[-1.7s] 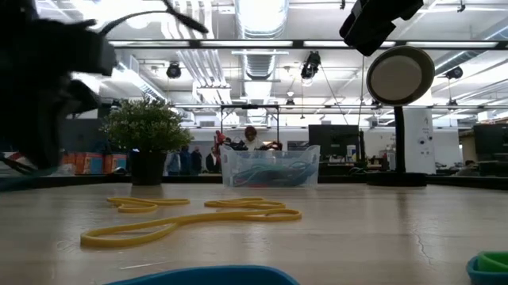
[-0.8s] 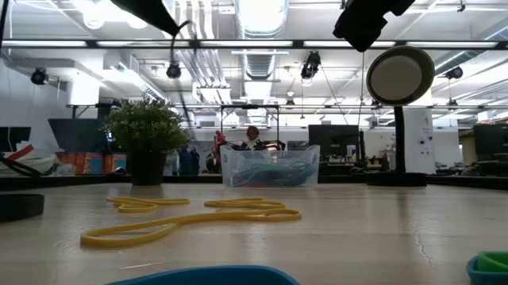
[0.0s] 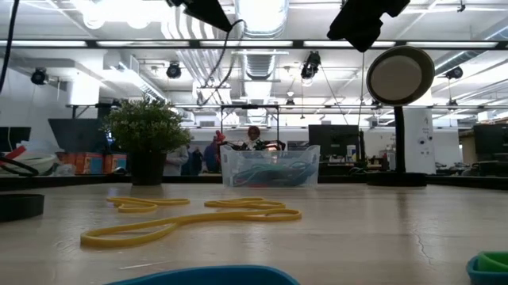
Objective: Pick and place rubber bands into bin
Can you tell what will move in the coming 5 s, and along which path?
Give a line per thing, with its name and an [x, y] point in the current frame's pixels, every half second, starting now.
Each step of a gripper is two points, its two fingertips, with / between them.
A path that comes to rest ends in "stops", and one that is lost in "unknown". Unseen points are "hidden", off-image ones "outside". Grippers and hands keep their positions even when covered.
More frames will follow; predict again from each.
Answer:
dark teal rubber band: [219, 63] [242, 87] [255, 113] [259, 134] [267, 144] [268, 157] [270, 169] stops
robot's left gripper: [228, 29]/[228, 29] [232, 55]/[232, 55] [252, 88]/[252, 88] [259, 107]/[259, 107] [264, 109]/[264, 110] [260, 108]/[263, 110] [223, 63]/[222, 62] [150, 56]/[144, 50] [48, 112]/[26, 106] [23, 188]/outside [41, 177]/[16, 180]
robot's right gripper: [332, 32]/[330, 37] [327, 37]/[326, 41] [328, 41]/[326, 45] [327, 43]/[325, 47] [325, 45]/[324, 48] [324, 46]/[323, 50] [347, 65]/[344, 69] [361, 84]/[357, 87] [363, 88]/[359, 91] stops

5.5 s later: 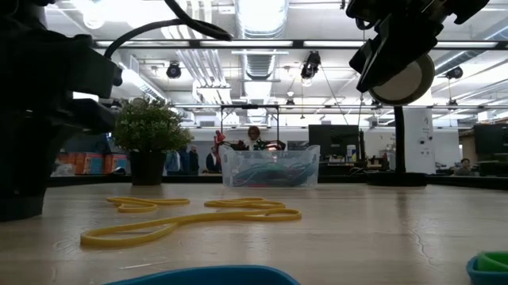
wide black rubber band: [17, 207] [30, 201] [60, 170] [181, 91] [207, 74] [234, 57] [258, 84] [267, 123] [269, 143] [270, 161] [270, 167]
robot's left gripper: [28, 211]/[6, 216] [56, 200]/[56, 200] [127, 128]/[126, 128] [175, 60]/[175, 60] [225, 21]/[225, 21] [236, 20]/[236, 20] [251, 51]/[251, 51] [268, 103]/[268, 103] [263, 116]/[264, 117] [257, 116]/[262, 119] [243, 51]/[245, 47]
robot's right gripper: [364, 87]/[360, 90] [364, 87]/[360, 90] [363, 86]/[360, 90] [359, 83]/[356, 86] [350, 77]/[347, 81] [346, 79]/[343, 82] [346, 79]/[343, 83] [346, 79]/[343, 83] [346, 80]/[344, 83] [346, 79]/[344, 83] [430, 31]/[420, 41]

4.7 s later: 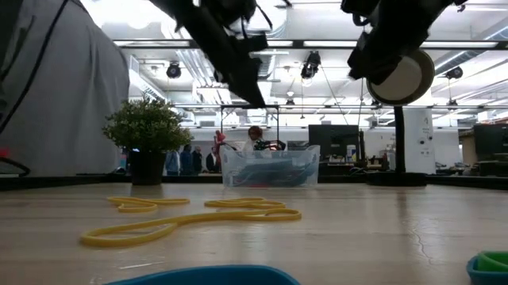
blue rubber band: [489, 272] [489, 272] [489, 272] [489, 272] [489, 272] [489, 272] [485, 253] [473, 196] [444, 131] [377, 77] [305, 84]
green rubber band: [496, 262] [496, 262] [496, 262] [496, 262] [496, 262] [496, 262] [496, 260] [497, 253] [494, 247] [486, 245] [486, 245]
robot's left gripper: [257, 105]/[261, 106] [236, 21]/[237, 15] outside [206, 0]/outside outside outside outside outside outside outside outside
robot's right gripper: [354, 73]/[351, 78] [490, 23]/[474, 37] outside outside outside outside outside outside [436, 18]/[436, 18] [368, 5]/[368, 5] [308, 37]/[308, 37]

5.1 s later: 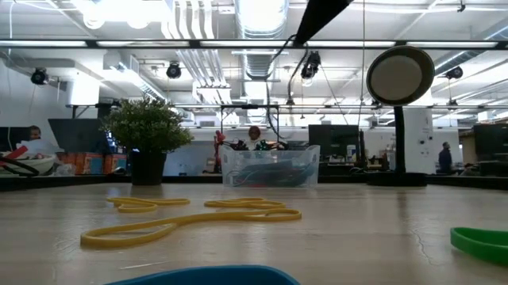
blue rubber band: [286, 85] [288, 98] [278, 105] [271, 128] [276, 144] [277, 152] [276, 158] [275, 165] stops
robot's left gripper: outside outside [162, 36]/[157, 24] [151, 55]/[148, 44] [153, 59]/[150, 48] [154, 59]/[152, 49] [154, 60]/[152, 50] [154, 60]/[152, 50] [154, 68]/[151, 58] [159, 92]/[155, 83] [160, 98]/[156, 89]
robot's right gripper: [298, 44]/[298, 44] [288, 66]/[288, 66] [274, 72]/[274, 72] [268, 95]/[268, 95] [277, 123]/[277, 123] [275, 123]/[275, 123] [269, 123]/[271, 124] [272, 127]/[274, 128] [263, 82]/[263, 85] [298, 35]/[295, 40] [349, 14]/[345, 20]

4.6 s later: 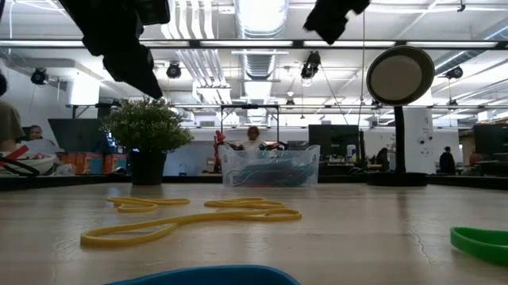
yellow rubber band: [144, 204] [144, 204] [144, 204] [144, 204] [144, 204] [144, 204] [148, 198] [173, 157] [212, 109] [233, 105] [243, 126]
robot's left gripper: [159, 95]/[155, 86] [160, 98]/[156, 89] [157, 101]/[153, 93] [142, 145]/[133, 139] [135, 181]/[125, 181] [137, 200]/[127, 203] [131, 202]/[131, 202] [181, 135]/[181, 135] [224, 63]/[224, 63] [238, 74]/[238, 74] [254, 93]/[254, 93]
robot's right gripper: [307, 25]/[304, 30] [352, 14]/[348, 20] [381, 53]/[377, 59] [380, 58]/[376, 64] [377, 60]/[374, 66] [377, 60]/[374, 66] [375, 62]/[371, 67] [374, 62]/[371, 67] [371, 63]/[368, 68] [367, 66]/[365, 70] [365, 67]/[363, 71]

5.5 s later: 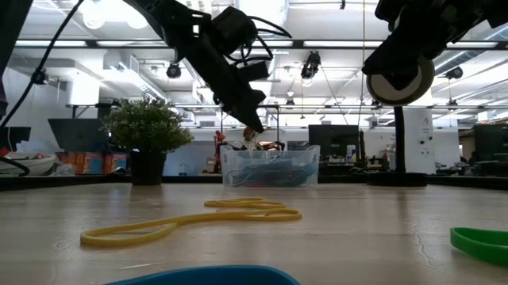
green rubber band: [486, 245] [486, 245] [486, 245] [486, 245] [486, 245] [486, 245] [485, 246] [484, 247] [483, 246] [482, 244] [398, 126]
yellow rubber band: [250, 152] [248, 162] [245, 174] stops
robot's left gripper: [259, 128]/[259, 128] [257, 130]/[257, 131] [254, 118]/[257, 120] [229, 69]/[228, 65] [190, 65]/[186, 58] [157, 75]/[150, 68] [147, 77]/[138, 70] [144, 77]/[135, 69] [144, 77]/[135, 69] [144, 77]/[136, 69] [151, 70]/[143, 61]
robot's right gripper: [365, 67]/[363, 72] [365, 67]/[363, 72] [369, 67]/[367, 72] [399, 56]/[393, 65] [429, 51]/[416, 65] [418, 146]/[408, 152] [463, 185]/[447, 187] [473, 250]/[455, 246] [495, 257]/[474, 252] [460, 235]/[460, 235] [355, 112]/[355, 112]

